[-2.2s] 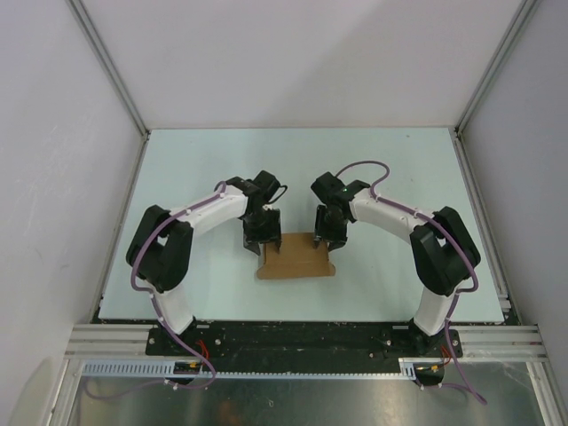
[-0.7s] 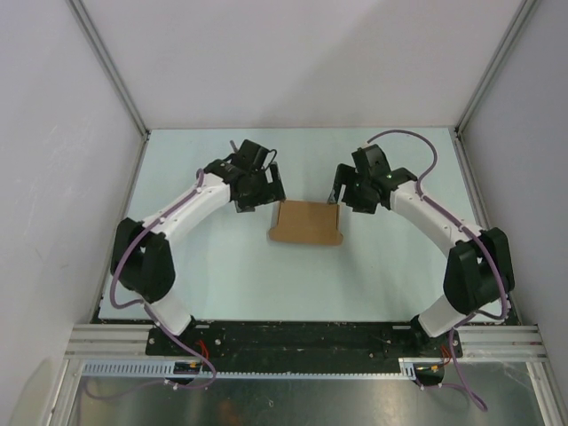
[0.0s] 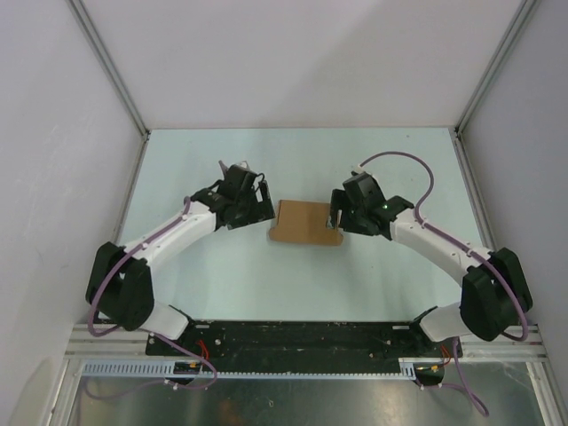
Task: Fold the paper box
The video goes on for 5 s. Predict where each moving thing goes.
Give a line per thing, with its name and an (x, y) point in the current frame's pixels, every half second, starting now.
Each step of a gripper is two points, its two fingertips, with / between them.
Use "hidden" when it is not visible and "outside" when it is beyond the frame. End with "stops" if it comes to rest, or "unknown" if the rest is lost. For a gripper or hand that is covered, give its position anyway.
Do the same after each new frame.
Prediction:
robot's left gripper: (247, 223)/(273, 216) (260, 216)/(285, 211) (268, 212)/(292, 208) (273, 223)/(297, 220) (275, 227)/(298, 224) (276, 228)/(296, 226) (271, 238)/(295, 234) (274, 238)/(294, 235) (275, 238)/(291, 235) (275, 239)/(289, 237) (275, 239)/(285, 238)
robot's right gripper: (329, 224)/(353, 228) (324, 224)/(347, 229) (321, 229)/(341, 234) (318, 231)/(335, 235) (319, 231)/(333, 235) stops

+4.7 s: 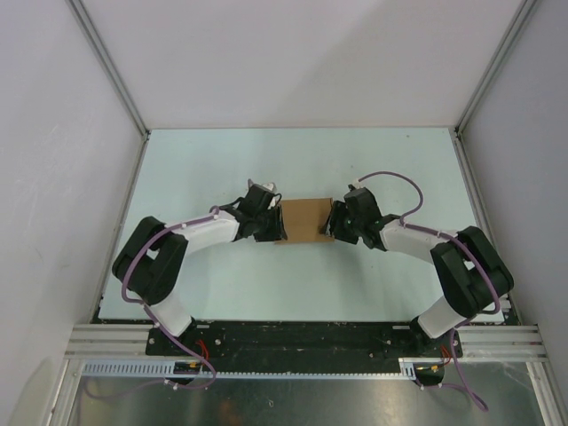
robot's left gripper: (276, 239)/(286, 238) (273, 238)/(283, 237) (270, 238)/(282, 237) (269, 235)/(281, 234) (271, 232)/(282, 232) (271, 232)/(281, 231) (274, 232)/(279, 231) (274, 231)/(277, 231) (273, 230)/(277, 230) (263, 222)/(276, 221) (282, 148)/(287, 147)
robot's right gripper: (322, 232)/(335, 236) (324, 231)/(337, 236) (326, 213)/(343, 220) (318, 182)/(332, 186) (304, 188)/(308, 189) (299, 195)/(303, 196) (300, 199)/(303, 200) (300, 199)/(303, 199) (300, 198)/(303, 199) (309, 190)/(312, 191) (323, 189)/(324, 189)

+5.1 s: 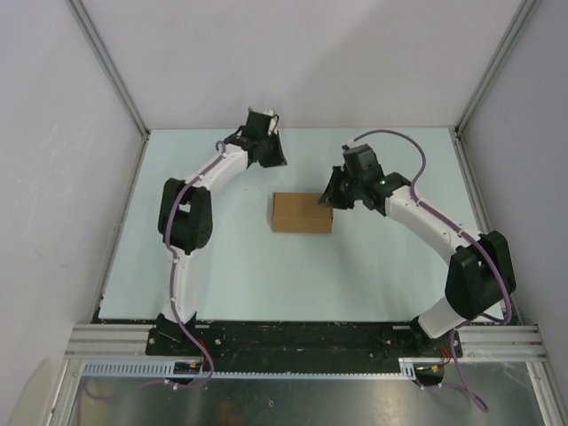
brown cardboard box: (302, 213) (302, 216) (303, 218) (305, 218) (306, 218) (305, 219) (299, 223) (297, 224) (297, 224) stops
robot's left gripper: (285, 164)/(286, 164) (286, 196)/(286, 196) (280, 218)/(280, 218) (278, 231)/(278, 231) (283, 235)/(283, 235) (285, 237)/(285, 237) (284, 245)/(284, 245) (270, 219)/(270, 219) (271, 210)/(271, 210) (278, 210)/(278, 210) (279, 211)/(279, 211)
robot's right gripper: (320, 203)/(320, 203) (320, 231)/(320, 231) (321, 233)/(321, 233) (322, 243)/(322, 243) (320, 245)/(320, 245) (317, 246)/(317, 246) (318, 246)/(318, 246) (337, 219)/(337, 219) (325, 196)/(325, 196) (308, 200)/(308, 200) (307, 202)/(307, 202)

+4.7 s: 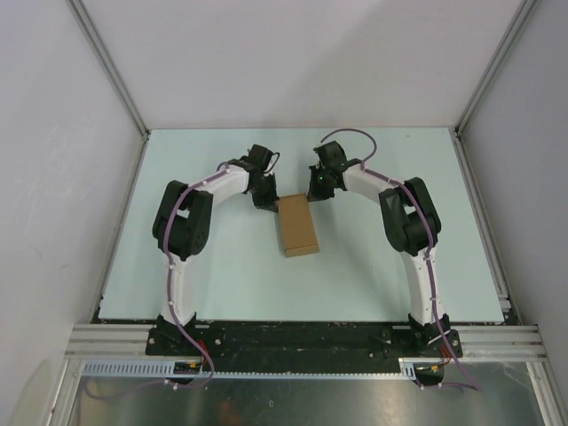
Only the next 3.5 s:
brown cardboard box: (297, 225) (297, 231) (296, 235) stops
robot's left gripper: (278, 211)/(278, 211) (280, 212)/(280, 212) (286, 216)/(286, 216) (272, 240)/(272, 240) (277, 259)/(277, 259) (277, 259)/(277, 259) (274, 263)/(276, 263) (251, 246)/(277, 243)
robot's right gripper: (308, 201)/(308, 201) (309, 203)/(309, 203) (329, 220)/(329, 220) (325, 244)/(325, 244) (313, 263)/(313, 263) (311, 265)/(311, 265) (316, 257)/(320, 258) (336, 223)/(361, 234)

